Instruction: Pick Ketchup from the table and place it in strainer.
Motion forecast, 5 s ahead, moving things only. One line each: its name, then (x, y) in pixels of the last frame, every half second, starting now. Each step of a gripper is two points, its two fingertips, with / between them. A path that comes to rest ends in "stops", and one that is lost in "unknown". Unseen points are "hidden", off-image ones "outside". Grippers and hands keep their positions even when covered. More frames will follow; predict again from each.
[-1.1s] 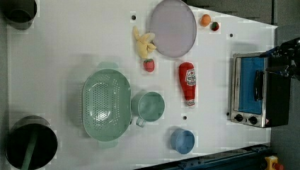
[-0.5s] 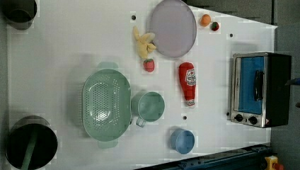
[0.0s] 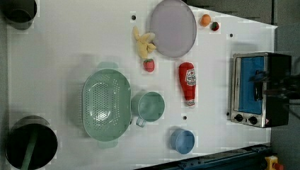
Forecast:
red plush ketchup bottle: (188, 82) (188, 82) (188, 82) (188, 82) (193, 81) (200, 81) (207, 81) (232, 78) (229, 78) (178, 90) (138, 95)
black two-finger gripper: (249, 79)/(262, 93) (216, 89)/(221, 89) (204, 88)/(208, 88) (189, 91)/(194, 90) (191, 91)/(196, 90) (197, 89)/(202, 89) (203, 88)/(208, 88) (226, 85)/(231, 86) (222, 87)/(227, 87) (171, 98)/(176, 99) (131, 104)/(136, 104)

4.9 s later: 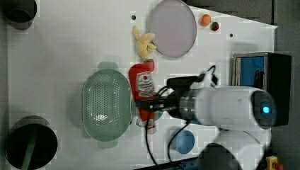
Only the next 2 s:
red plush ketchup bottle: (143, 94) (123, 97) (110, 100) (107, 102) (105, 103)
black two-finger gripper: (135, 103)/(141, 104) (115, 104)/(120, 104) (110, 102)/(115, 101) (129, 94)/(134, 94) (138, 90)/(143, 91)

